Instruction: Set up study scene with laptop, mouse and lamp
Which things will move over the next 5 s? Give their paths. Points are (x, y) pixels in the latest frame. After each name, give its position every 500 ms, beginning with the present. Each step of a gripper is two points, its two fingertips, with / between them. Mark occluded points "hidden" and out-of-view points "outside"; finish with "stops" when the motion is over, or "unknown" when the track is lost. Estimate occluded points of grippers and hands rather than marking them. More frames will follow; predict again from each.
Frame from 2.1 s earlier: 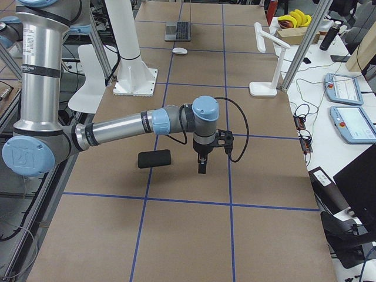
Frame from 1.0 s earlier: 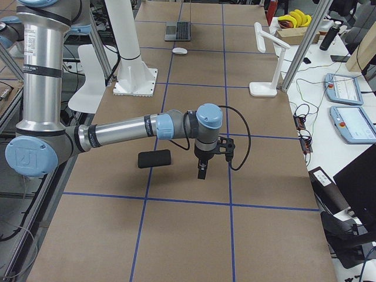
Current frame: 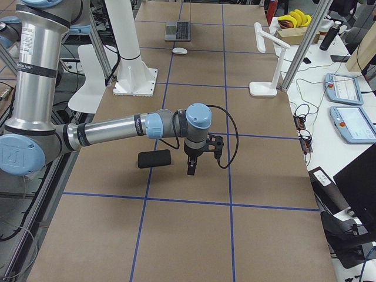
grey laptop: (182, 27) (182, 27) (182, 27) (182, 27) (182, 27) (182, 27) (181, 28) (181, 28) (183, 29) (186, 31) (189, 33)
robot's left gripper: outside outside outside/(207, 1) (192, 1)/(202, 3) (190, 5)/(200, 7) (186, 7)/(196, 10) (186, 9)/(193, 11) (192, 12)/(193, 13) (195, 13)/(195, 14) (198, 13)/(199, 13) (203, 11)/(204, 11)
robot's right gripper: (193, 155)/(191, 173) (188, 156)/(186, 174) (184, 156)/(182, 175) (181, 154)/(179, 173) (180, 153)/(177, 171) (179, 151)/(176, 170) (178, 150)/(175, 169) stops

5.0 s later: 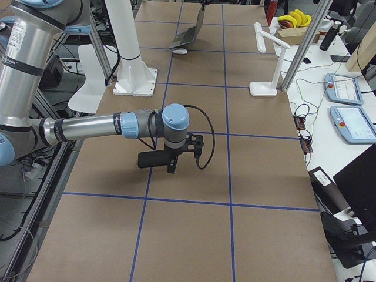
grey laptop: (189, 33) (192, 32) (196, 35) (200, 38) (206, 45) (213, 55) (219, 64) (219, 67) (220, 71) stops
robot's left gripper: (203, 11)/(204, 11) (207, 8)/(208, 8) (212, 8)/(213, 8) (217, 14)/(217, 14) (223, 26)/(223, 26) (230, 35)/(231, 35) (234, 42)/(235, 42) (237, 48)/(238, 48) (236, 52)/(237, 53) (235, 53)/(237, 53) (232, 51)/(241, 52)
robot's right gripper: (176, 152)/(173, 171) (175, 153)/(171, 172) (174, 156)/(170, 174) (172, 157)/(169, 175) (171, 157)/(167, 176) stops

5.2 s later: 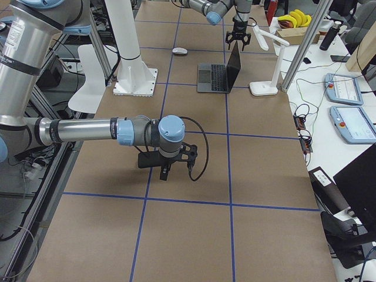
robot's left gripper: (230, 50)/(243, 51) (230, 46)/(244, 47) (222, 36)/(236, 38) (211, 25)/(222, 28) (206, 18)/(213, 23) (207, 8)/(211, 14) outside/(211, 4) outside outside outside outside
robot's right gripper: (169, 158)/(165, 176) (169, 158)/(165, 177) (169, 158)/(164, 177) (170, 159)/(165, 178) (176, 158)/(172, 176) (186, 159)/(182, 178) (192, 156)/(190, 174) (191, 147)/(189, 165) (181, 146)/(180, 163) (170, 154)/(170, 171) (165, 153)/(166, 170)

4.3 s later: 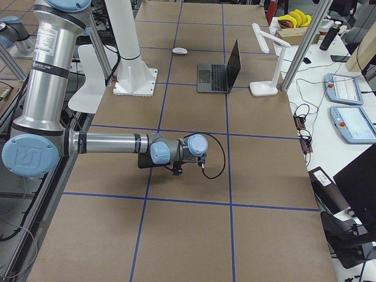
black mouse pad: (154, 159) (154, 159) (154, 159) (154, 159) (154, 159) (159, 154) (167, 144) (176, 134) (190, 122) (205, 109) (210, 102)
robot's right gripper: (174, 153)/(173, 170) (166, 154)/(167, 170) (163, 154)/(164, 170) (162, 153)/(162, 169) (160, 156)/(161, 167) (160, 160)/(160, 161) (164, 151)/(164, 151) (180, 132)/(180, 132) (200, 113)/(200, 113) (211, 100)/(211, 100) (212, 96)/(212, 97)

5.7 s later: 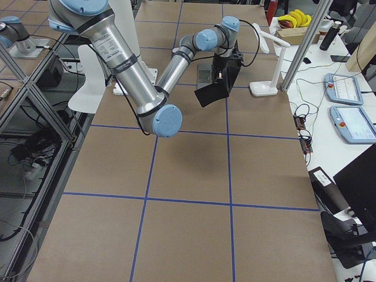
black mouse pad: (211, 94) (209, 109) (207, 115) stops
robot's left gripper: outside outside outside outside outside outside/(210, 3) (205, 14)/(205, 21) (201, 30)/(200, 37) (195, 40)/(194, 47) (189, 46)/(187, 53) (186, 46)/(183, 53)
robot's right gripper: (214, 86)/(214, 86) (213, 85)/(214, 87) (213, 80)/(215, 89) (212, 86)/(215, 97) (211, 99)/(213, 109) (206, 109)/(209, 119) (203, 118)/(207, 129) (201, 128)/(207, 139) (199, 136)/(206, 148) (198, 139)/(206, 152) (198, 141)/(206, 154)

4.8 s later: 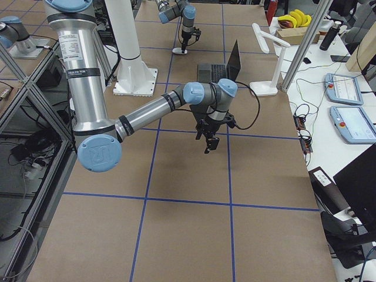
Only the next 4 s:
white computer mouse: (180, 51) (179, 51) (179, 50) (179, 49) (178, 50) (177, 50) (179, 51) (183, 55) (187, 61)
robot's left gripper: (188, 46)/(185, 53) (185, 47)/(182, 54) (184, 48)/(181, 55) (183, 48)/(181, 54) (183, 49)/(181, 54) (182, 49)/(180, 54) (183, 50)/(181, 55) (187, 53)/(186, 58) (191, 60)/(190, 65)
robot's right gripper: (198, 141)/(206, 153) (198, 141)/(206, 154) (198, 141)/(206, 154) (198, 141)/(206, 154) (198, 141)/(206, 154) (198, 141)/(206, 154) (199, 142)/(207, 155) (203, 153)/(212, 167) (202, 164)/(211, 181)

